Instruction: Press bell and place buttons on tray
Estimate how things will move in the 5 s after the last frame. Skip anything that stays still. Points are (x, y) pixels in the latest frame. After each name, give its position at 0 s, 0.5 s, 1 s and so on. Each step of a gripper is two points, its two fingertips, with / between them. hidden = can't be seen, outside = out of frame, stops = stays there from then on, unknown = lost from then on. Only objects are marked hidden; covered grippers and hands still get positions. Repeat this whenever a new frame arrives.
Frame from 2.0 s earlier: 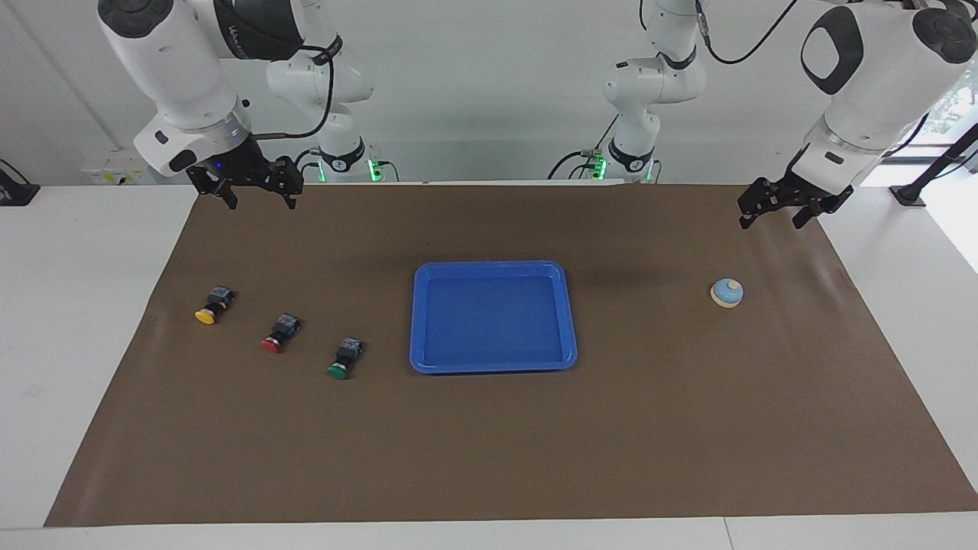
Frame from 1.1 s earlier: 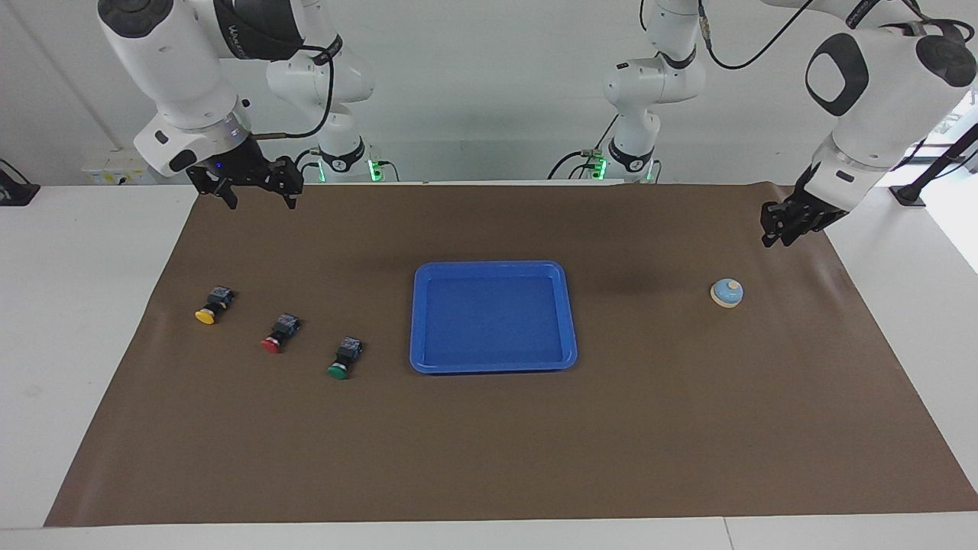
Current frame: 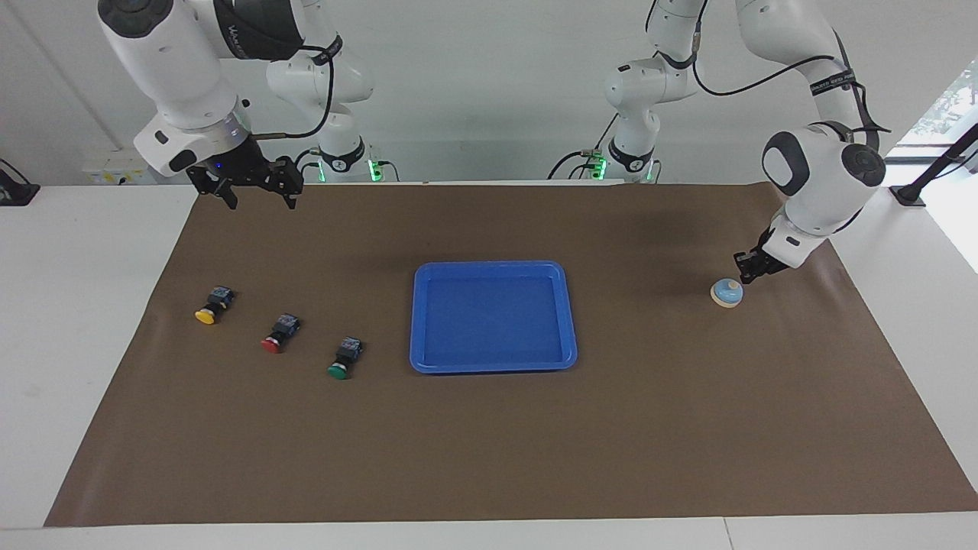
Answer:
robot's left gripper: (748, 279)/(748, 279) (739, 284)/(739, 284) (764, 255)/(769, 255) (735, 216)/(780, 217) (731, 224)/(777, 225) (731, 229)/(777, 229) (737, 221)/(785, 221) (741, 214)/(790, 214) stops
robot's right gripper: (236, 204)/(290, 204) (236, 204)/(290, 204) (236, 204)/(290, 204) (236, 204)/(290, 204) (236, 204)/(290, 204) (236, 204)/(290, 204) (242, 212)/(295, 213) (300, 266)/(343, 277) (319, 320)/(357, 332) (322, 346)/(360, 358) (335, 355)/(370, 366)

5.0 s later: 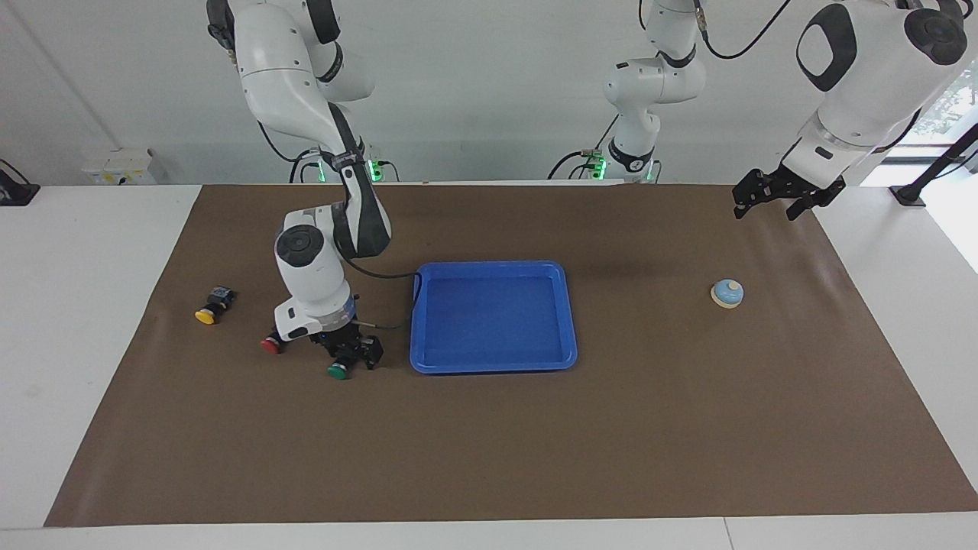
green push button: (345, 359) (350, 359) (375, 340) (445, 316) (451, 320) stops
robot's right gripper: (335, 355)/(370, 366) (343, 358)/(359, 363) (367, 339)/(385, 345) (440, 317)/(458, 321) (443, 323)/(460, 326) (435, 319)/(465, 328) (352, 302)/(393, 316) (267, 310)/(306, 324) (262, 306)/(298, 321) (265, 317)/(300, 331) (271, 327)/(301, 338)

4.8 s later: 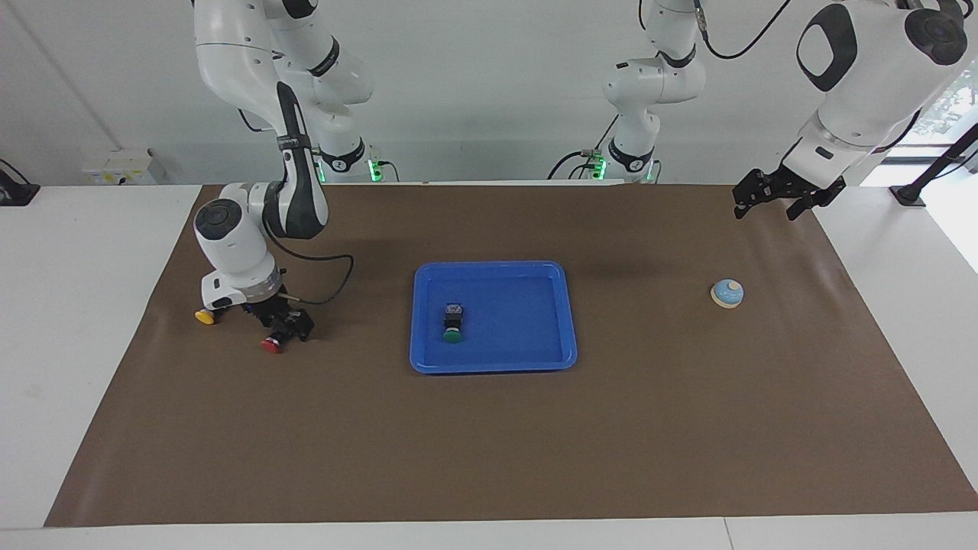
red push button: (280, 333) (281, 334) (341, 323) (412, 310) (482, 311) (489, 318) (494, 323) stops
robot's right gripper: (269, 325)/(303, 338) (280, 328)/(296, 334) (301, 319)/(319, 324) (404, 304)/(422, 308) (477, 308)/(495, 311) (486, 319)/(503, 322) (484, 316)/(509, 321) (451, 305)/(491, 316) (302, 314)/(343, 330) (206, 314)/(246, 327) (192, 298)/(228, 313)

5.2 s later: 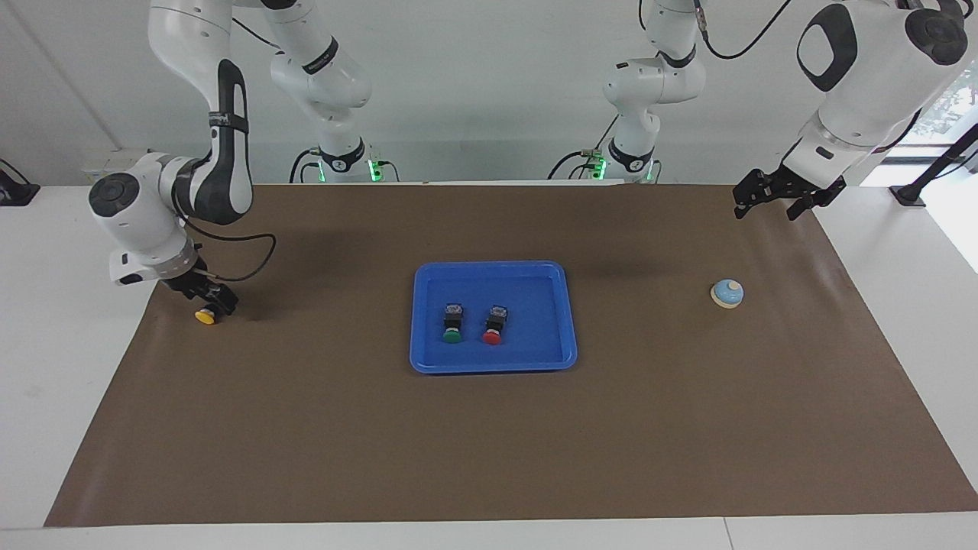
yellow push button: (214, 306) (214, 306) (215, 306) (217, 305) (245, 305) (341, 304) (453, 293) (534, 289) (536, 296) stops
robot's right gripper: (191, 294)/(227, 308) (193, 295)/(228, 307) (207, 301)/(235, 311) (214, 303)/(230, 308) (229, 301)/(247, 306) (345, 298)/(364, 304) (472, 290)/(490, 295) (530, 286)/(548, 289) (532, 296)/(550, 298) (530, 300)/(548, 301) (486, 294)/(527, 302)

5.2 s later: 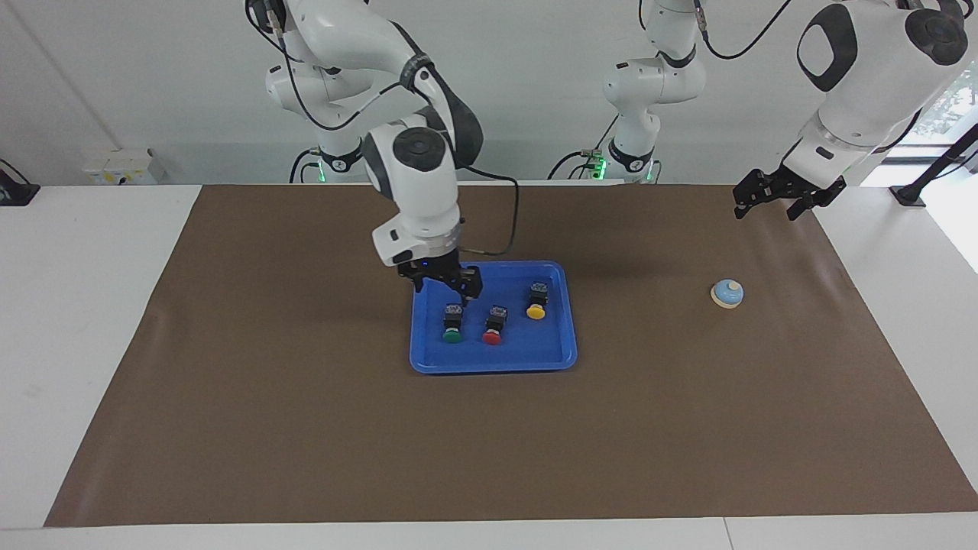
robot's left gripper: (742, 214)/(791, 214) (742, 214)/(791, 214) (742, 214)/(791, 214) (742, 214)/(791, 214) (742, 214)/(791, 214) (743, 212)/(786, 209) (762, 250)/(771, 249) (744, 277)/(745, 277) (731, 283)/(732, 283) (740, 273)/(740, 273) (742, 213)/(777, 212)
robot's right gripper: (421, 290)/(464, 303) (305, 268)/(354, 275) (251, 206)/(303, 211) (249, 196)/(302, 201) stops

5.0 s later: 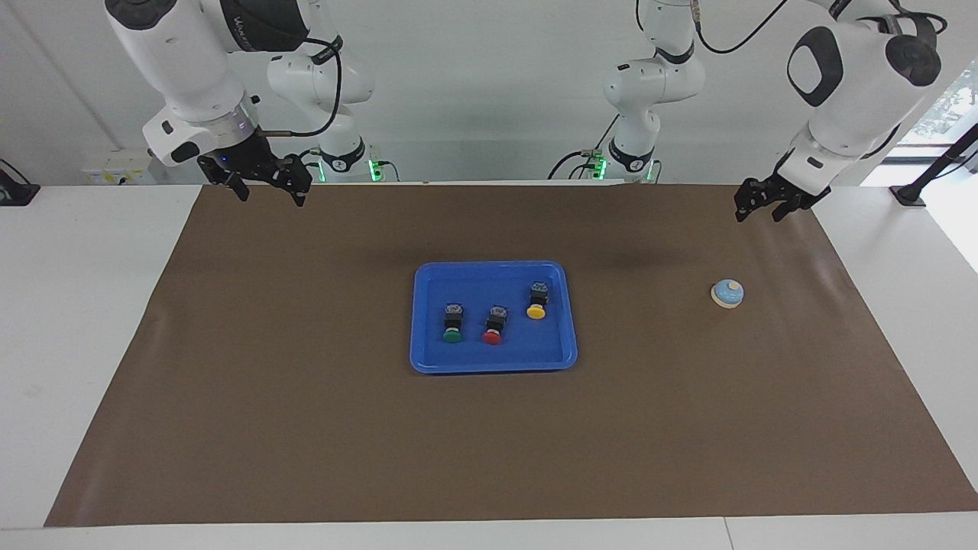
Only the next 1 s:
robot's left gripper: (742, 216)/(776, 215) (722, 201)/(770, 203) (728, 216)/(777, 218)

